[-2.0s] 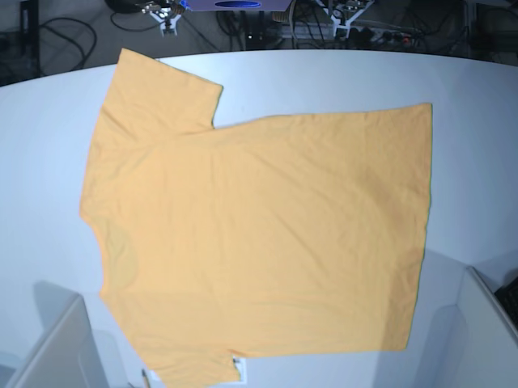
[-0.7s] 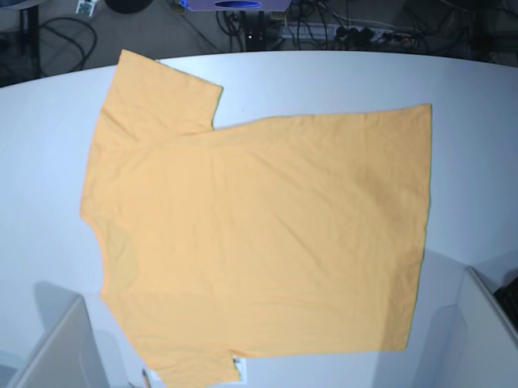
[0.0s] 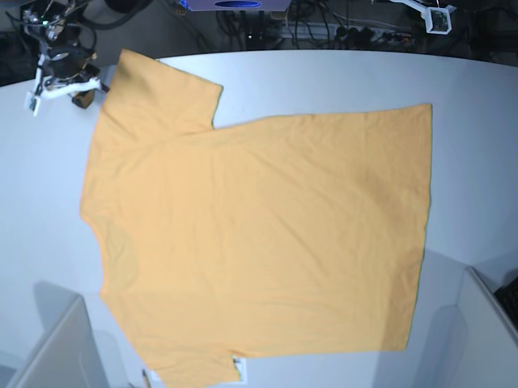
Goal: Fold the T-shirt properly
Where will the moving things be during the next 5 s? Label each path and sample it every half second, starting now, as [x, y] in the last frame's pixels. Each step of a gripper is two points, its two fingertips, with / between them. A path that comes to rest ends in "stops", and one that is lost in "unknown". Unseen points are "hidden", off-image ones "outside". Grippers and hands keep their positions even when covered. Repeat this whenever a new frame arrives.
yellow T-shirt: [248, 226] [248, 226] [248, 226] [248, 226] [248, 226] [248, 226] [250, 219] [252, 209] [254, 215] [256, 227] [257, 238]
robot's left gripper: [421, 51]/[421, 51] [452, 68]/[419, 75] [444, 69]/[422, 82] [445, 87]/[430, 103] [426, 115]/[414, 133] [416, 124]/[411, 134] [412, 117]/[411, 117] [421, 108]/[420, 108] [424, 126]/[423, 126] [427, 147]/[426, 147] [427, 176]/[426, 177]
robot's right gripper: [81, 110]/[80, 109] [85, 129]/[72, 113] [126, 128]/[113, 114] [123, 114]/[123, 114] [124, 114]/[123, 113] [124, 114]/[123, 114] [122, 106]/[121, 106] [114, 95]/[113, 94] [114, 119]/[114, 119] [117, 153]/[117, 153] [112, 201]/[111, 201]

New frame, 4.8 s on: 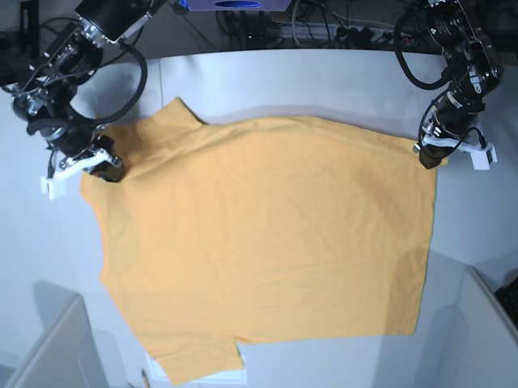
yellow T-shirt: [257, 234] [257, 244] [256, 252] [255, 255] stops
robot's left gripper: [424, 165]/[423, 166] [424, 174]/[424, 174] [425, 195]/[425, 196] [427, 208]/[427, 208] [422, 216]/[422, 217] [425, 218]/[424, 218] [435, 220]/[424, 235] [478, 183]/[459, 206] [466, 143]/[447, 164] [454, 144]/[438, 166] [439, 155]/[425, 177]
robot's right gripper: [113, 182]/[113, 182] [125, 224]/[124, 223] [131, 247]/[130, 246] [131, 261]/[131, 260] [132, 264]/[132, 263] [132, 266]/[132, 265] [113, 272]/[105, 257] [78, 215]/[72, 201] [91, 177]/[88, 161] [102, 192]/[98, 172] [94, 205]/[90, 184]

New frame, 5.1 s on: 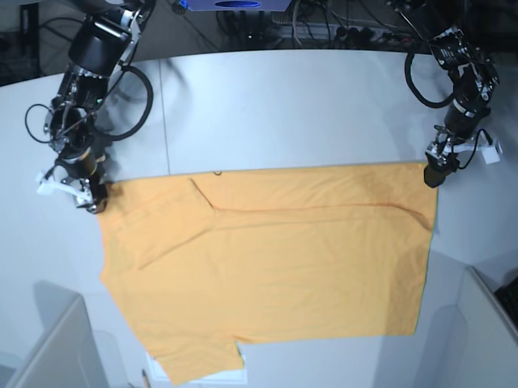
yellow T-shirt: [255, 258] [255, 258] [260, 241] [264, 219] [259, 186] [258, 176] [257, 168] stops
robot's left gripper: [442, 157]/[430, 180] [430, 166]/[424, 178] [429, 165]/[428, 165] [441, 131]/[440, 131] [437, 96]/[436, 97] [438, 85]/[437, 85] [437, 82]/[436, 82] [444, 76]/[434, 81] [491, 97]/[466, 111] [476, 167]/[449, 177] [464, 185]/[432, 192]
robot's right gripper: [93, 206]/[89, 185] [93, 206]/[90, 190] [94, 195]/[94, 194] [86, 165]/[86, 164] [80, 115]/[80, 114] [72, 108]/[72, 107] [73, 94]/[73, 93] [72, 105]/[69, 87] [38, 138]/[35, 117] [39, 227]/[36, 207] [90, 266]/[75, 253]

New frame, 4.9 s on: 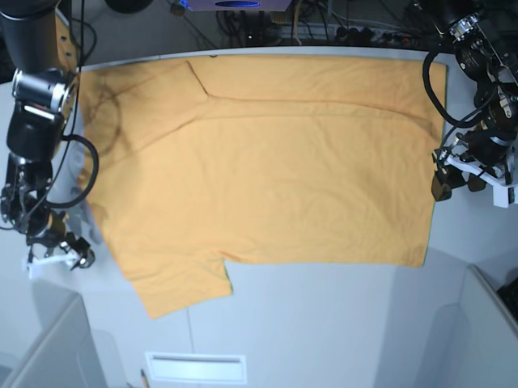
robot's left gripper: [467, 191]/[436, 198] [465, 177]/[434, 183] [463, 166]/[433, 174] [462, 179]/[434, 188] [459, 222]/[431, 231] [432, 251]/[404, 259] [436, 253]/[409, 264] [423, 254]/[403, 259] [410, 249]/[409, 249] [400, 244]/[399, 244] [416, 252]/[415, 252]
robot's right gripper: [84, 266]/[70, 250] [104, 263]/[85, 248] [126, 258]/[108, 246] [135, 256]/[119, 250] [123, 251]/[122, 250] [124, 251]/[123, 251] [124, 251]/[123, 251] [124, 251]/[123, 251] [124, 250]/[123, 250] [118, 253]/[117, 253] [112, 259]/[111, 258]

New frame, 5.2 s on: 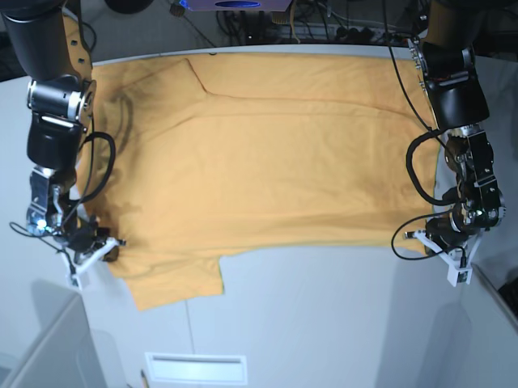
yellow T-shirt: [253, 158] [253, 155] [254, 151] [255, 142] [257, 135] [258, 128] [258, 120] [257, 116] [258, 113] stops
robot's left gripper: [426, 251]/[425, 251] [426, 240]/[425, 240] [440, 234]/[439, 234] [440, 225]/[439, 225] [448, 216]/[447, 216] [459, 205]/[458, 205] [458, 176]/[457, 176] [455, 147]/[454, 147] [450, 123]/[449, 123] stops
robot's right gripper: [111, 262]/[110, 262] [112, 253]/[111, 252] [107, 254]/[106, 254] [92, 236]/[91, 236] [85, 223]/[84, 223] [79, 205]/[78, 205] [77, 176]/[75, 176] [86, 148]/[85, 148] [91, 121]/[90, 121] [92, 103]/[91, 103] [95, 101]/[88, 101]

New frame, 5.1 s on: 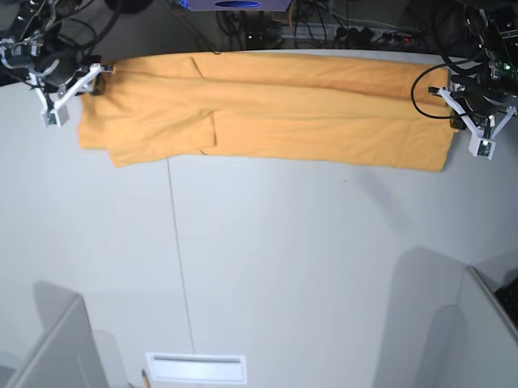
yellow T-shirt: [259, 109] [259, 109] [259, 109] [258, 137] [257, 164] [257, 175] [257, 175] [272, 174] [298, 171] [301, 171] [280, 172]
robot's left gripper: [453, 125]/[451, 124] [454, 135]/[447, 135] [434, 131]/[434, 131] [432, 174]/[432, 174] [440, 189]/[440, 189] [454, 171]/[445, 172] [450, 162]/[420, 175] [421, 167]/[410, 171] [457, 164]/[456, 164] [459, 167]/[457, 167] [379, 163]/[376, 162]
robot's right gripper: [99, 98]/[83, 97] [100, 108]/[99, 108] [121, 115]/[121, 115] [117, 187]/[117, 187] [105, 219]/[105, 219] [107, 186]/[107, 186] [120, 176]/[120, 176] [116, 179]/[116, 179] [118, 169]/[118, 169] [127, 170]/[127, 170] [127, 162]/[127, 162]

